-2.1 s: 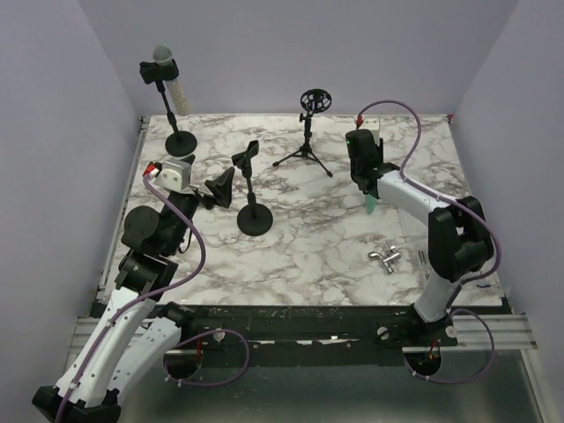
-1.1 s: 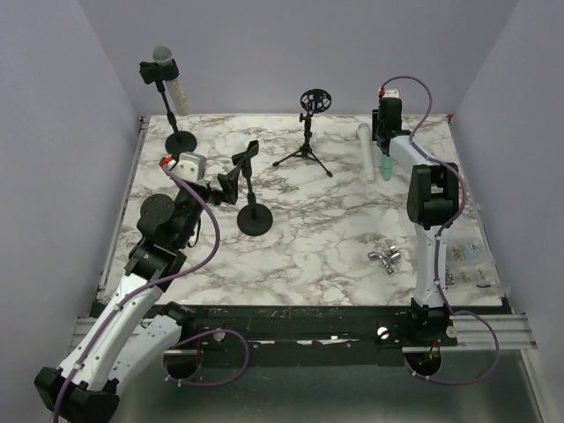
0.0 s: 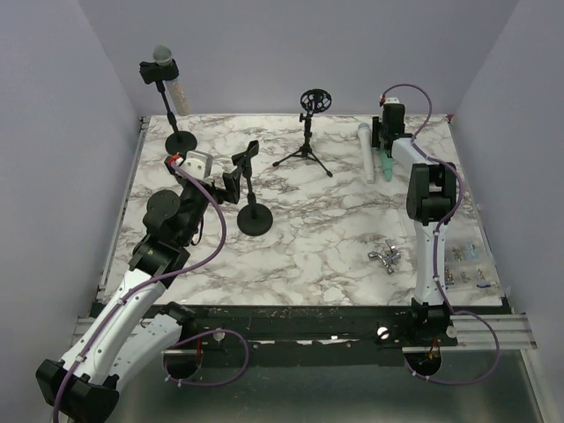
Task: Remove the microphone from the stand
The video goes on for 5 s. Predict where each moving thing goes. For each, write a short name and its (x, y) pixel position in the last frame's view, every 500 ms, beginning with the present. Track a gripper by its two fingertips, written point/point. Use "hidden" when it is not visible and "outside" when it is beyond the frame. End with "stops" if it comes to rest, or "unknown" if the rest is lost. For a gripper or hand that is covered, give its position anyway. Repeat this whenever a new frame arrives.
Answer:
white microphone: (367, 151) (367, 151) (363, 151) (353, 152) (355, 152) (362, 152) stops
robot's left gripper: (204, 156)/(240, 167) (206, 156)/(241, 167) (206, 156)/(241, 167) (206, 156)/(242, 169) (213, 156)/(247, 173) (213, 155)/(244, 160) (232, 171)/(241, 152) (234, 171)/(240, 155) (236, 165)/(240, 154) (238, 156)/(240, 148) (240, 158)/(241, 154)
robot's right gripper: (378, 141)/(388, 141) (376, 141)/(390, 140) (372, 136)/(394, 136) (384, 116)/(411, 122) (333, 187)/(351, 194) (319, 208)/(334, 210) (319, 212)/(333, 212) stops

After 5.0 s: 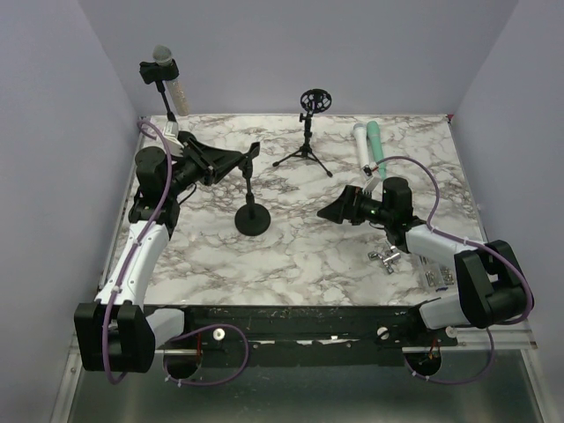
robot's left gripper: (240, 158)/(241, 154) (237, 161)/(239, 158) (241, 180)/(244, 176) (240, 180)/(244, 174) (229, 193)/(245, 183) (207, 197)/(232, 197) (236, 232)/(262, 236) (241, 222)/(268, 225) (241, 214)/(266, 217) (239, 203)/(257, 204) (245, 195)/(254, 196)

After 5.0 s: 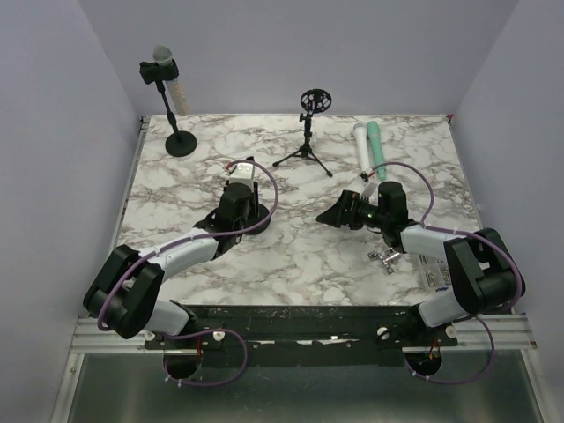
black round-base stand with narrow clip: (252, 202) (255, 190) (249, 145) (257, 135) (255, 140) (255, 146) (255, 151) stops
robot's left gripper: (245, 195)/(254, 196) (250, 184)/(257, 184) (243, 139)/(250, 140) (253, 129)/(259, 130) (253, 137)/(259, 138) (252, 141)/(260, 141) (247, 152)/(263, 152) (246, 160)/(265, 159) (235, 170)/(254, 168) (196, 151)/(216, 143) (187, 136)/(206, 128)

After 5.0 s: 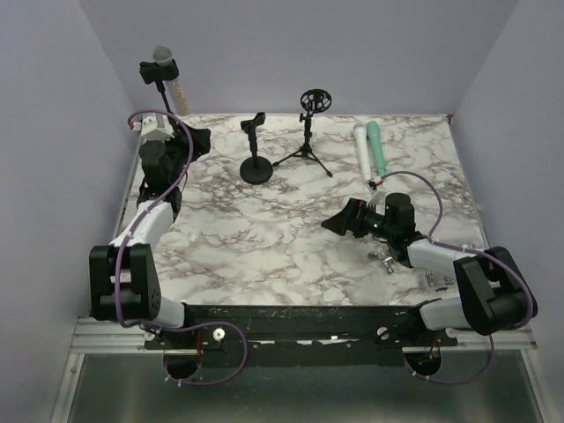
black round-base stand with wide clamp: (171, 112) (171, 112) (169, 111) (166, 110) (162, 111) (164, 112) (169, 140) (211, 177) (251, 205) (267, 218) (260, 222)
glittery microphone with grey head: (172, 79) (172, 79) (169, 78) (163, 76) (157, 78) (159, 79) (170, 108) (211, 147) (257, 175) (277, 189) (269, 195)
robot's left gripper: (187, 137)/(206, 128) (171, 98)/(191, 91) (166, 90)/(185, 83) (165, 85)/(184, 80) (157, 98)/(177, 89) (163, 97)/(173, 93) (174, 125)/(185, 122) (217, 164)/(229, 163) (263, 197)/(274, 200) (276, 205)/(290, 210) (269, 201)/(298, 218)

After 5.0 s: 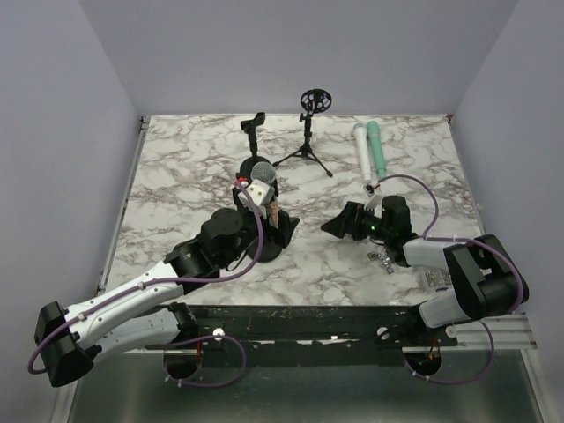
black round-base stand with wide clamp: (260, 222) (258, 226) (258, 226) (260, 227) (261, 226) (263, 224) (268, 218) (269, 217) (270, 220) (270, 226) (269, 231)
glittery microphone with grey head: (269, 195) (264, 208) (264, 209) hidden hidden hidden (284, 197) (284, 197) (286, 198) (287, 200) (285, 204)
robot's left gripper: (269, 201)/(298, 218) (252, 205)/(280, 225) (210, 194)/(243, 215) (174, 177)/(215, 186) (162, 178)/(204, 183) (165, 178)/(207, 184) (172, 177)/(213, 185) (191, 175)/(230, 188) (213, 176)/(248, 196) (250, 185)/(274, 218) (252, 181)/(275, 214)
robot's right gripper: (322, 226)/(338, 227) (322, 227)/(338, 227) (300, 207)/(318, 199) (251, 220)/(275, 200) (242, 215)/(280, 199) (246, 200)/(286, 185) (267, 171)/(308, 161) (266, 174)/(298, 164) (269, 176)/(290, 167) (268, 185)/(284, 171) (266, 196)/(279, 179)

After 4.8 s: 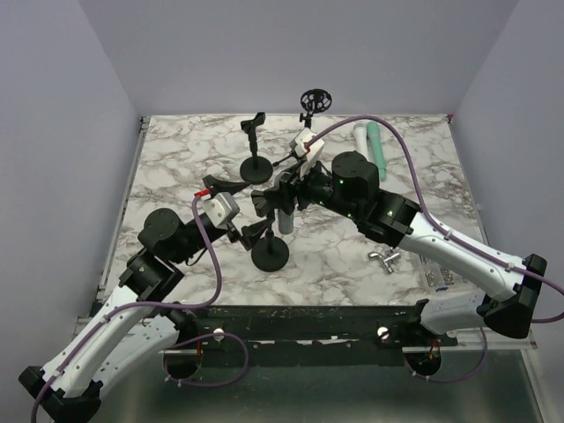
black round-base stand with wide clamp: (270, 230) (269, 232) (271, 231) (274, 226) (264, 228) (258, 231) (263, 231) (263, 234) (254, 244) (253, 250) (257, 254)
glittery microphone with grey head: (285, 203) (285, 205) (287, 205) (298, 191) (291, 191) (288, 190) (290, 187) (290, 186) (280, 193) (279, 197) (281, 199)
robot's left gripper: (252, 184)/(275, 217) (266, 189)/(283, 219) (274, 204)/(279, 214) (276, 197)/(281, 210) (275, 199)/(281, 212) (273, 195)/(280, 209) (275, 191)/(282, 206) (277, 193)/(284, 208) (276, 197)/(286, 217) (273, 195)/(284, 217) (265, 189)/(282, 222)
robot's right gripper: (265, 191)/(279, 175) (266, 198)/(278, 180) (268, 193)/(281, 176) (296, 173)/(315, 160) (302, 174)/(321, 163) (286, 165)/(304, 153) (286, 158)/(304, 144) (280, 162)/(296, 145) (270, 171)/(284, 153) stops

